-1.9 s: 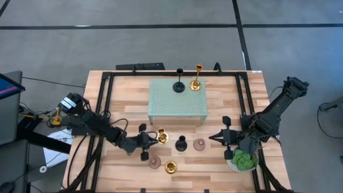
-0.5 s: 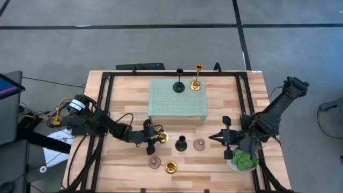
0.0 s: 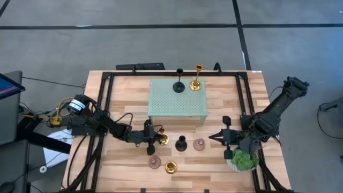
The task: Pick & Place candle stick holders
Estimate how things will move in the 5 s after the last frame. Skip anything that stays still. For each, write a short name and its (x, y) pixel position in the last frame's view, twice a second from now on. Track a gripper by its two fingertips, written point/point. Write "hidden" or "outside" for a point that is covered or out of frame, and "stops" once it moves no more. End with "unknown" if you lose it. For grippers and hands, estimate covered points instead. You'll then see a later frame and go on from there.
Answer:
medium gold candlestick holder: (163, 137) (163, 137) (159, 135) (161, 124) (166, 116) (167, 118) (167, 117) (169, 117) (170, 117) (171, 118) (180, 112)
robot's left gripper: (164, 137)/(164, 137) (164, 137)/(164, 137) (160, 134)/(160, 134) (163, 123)/(164, 124) (167, 117)/(167, 117) (168, 118)/(168, 118) (169, 117)/(169, 117) (171, 117)/(171, 118) (171, 117)/(172, 117) (171, 116)/(171, 118) (164, 120)/(164, 122)
robot's right gripper: (209, 137)/(209, 137) (209, 134)/(209, 134) (205, 128)/(205, 128) (192, 121)/(192, 121) (180, 119)/(179, 115) (167, 119)/(167, 114) (166, 118)/(166, 113) (166, 117)/(166, 113) (166, 116)/(166, 114) (167, 116)/(167, 115) (176, 107)/(176, 106)

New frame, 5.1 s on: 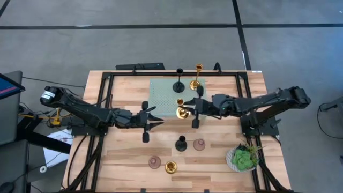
medium gold candlestick holder: (182, 110) (193, 104) (196, 97) (198, 94) (198, 94) (199, 96) (200, 97) stops
robot's left gripper: (164, 120)/(164, 122) (163, 121)/(163, 123) (163, 121)/(163, 123) (163, 121)/(163, 123) (163, 121)/(163, 122) (163, 121)/(163, 122) (163, 121)/(163, 123) (161, 125)/(161, 127) (158, 134)/(158, 136) stops
robot's right gripper: (179, 105)/(179, 104) (191, 98)/(192, 97) (195, 90)/(195, 90) (197, 87)/(198, 86) (197, 87)/(198, 87) (196, 94)/(199, 89) (206, 104)/(207, 99) (208, 129)/(207, 124) (198, 140)/(197, 136) (187, 143)/(187, 138) (179, 145)/(179, 141)

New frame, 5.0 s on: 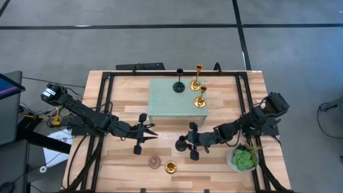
medium black candlestick holder: (181, 144) (182, 146) (176, 133) (174, 109) (175, 100) (176, 102) stops
robot's right gripper: (179, 145)/(179, 141) (177, 143)/(177, 143) (173, 129)/(173, 129) (171, 104)/(171, 104) (173, 93)/(173, 93) (174, 93)/(174, 93) (173, 95)/(174, 95) (173, 96)/(174, 94) (172, 99)/(174, 97) (175, 102)/(177, 99) (175, 108)/(177, 103)

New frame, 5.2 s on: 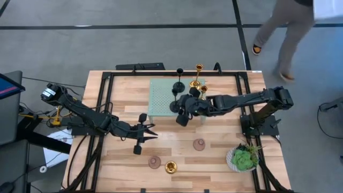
medium black candlestick holder: (175, 103) (176, 103) (176, 103) (176, 103) (176, 103) (177, 102) (178, 101) (180, 99) stops
robot's left gripper: (158, 135)/(158, 137) (158, 135)/(158, 137) (158, 132)/(158, 133) (168, 120)/(168, 120) (170, 112)/(170, 112) (173, 110)/(173, 110) (175, 107)/(175, 107) (178, 104)/(178, 104) (179, 102)/(179, 102) (180, 100)/(180, 100) (180, 99)/(180, 99)
robot's right gripper: (175, 107)/(178, 101) (177, 114)/(178, 108) (185, 123)/(185, 123) (196, 118)/(196, 118) (202, 121)/(202, 121) (202, 117)/(202, 117) stops

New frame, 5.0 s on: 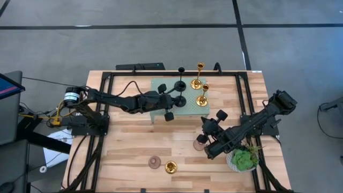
robot's left gripper: (180, 100)/(180, 100) (181, 105)/(181, 105) (178, 120)/(178, 120) (170, 121)/(170, 121) (164, 118)/(164, 118) (158, 116)/(158, 116) (158, 121)/(158, 121) stops
robot's right gripper: (201, 117)/(201, 117) (204, 115)/(204, 115) (210, 108)/(210, 108) (204, 104)/(204, 104) (202, 98)/(202, 98) (194, 117)/(194, 117) (192, 139)/(192, 139) (203, 146)/(203, 146) (208, 145)/(208, 145) (205, 144)/(206, 143) (200, 149)/(202, 140)

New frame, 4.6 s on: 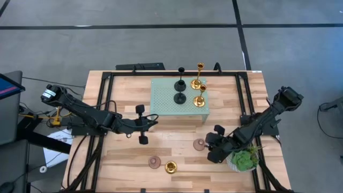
pink glass candlestick holder: (199, 144) (198, 145) (197, 147) (197, 147) (195, 146) (188, 138) (178, 123) (169, 112) (163, 105) (164, 110) (162, 112)
robot's right gripper: (205, 145)/(205, 142) (198, 150)/(201, 141) (195, 151)/(197, 142) (194, 149)/(196, 142) (193, 149)/(195, 144) (186, 142)/(187, 136) (174, 126)/(175, 120) (168, 113)/(169, 108) (161, 106)/(162, 101) (161, 112)/(163, 107) (160, 116)/(161, 111)

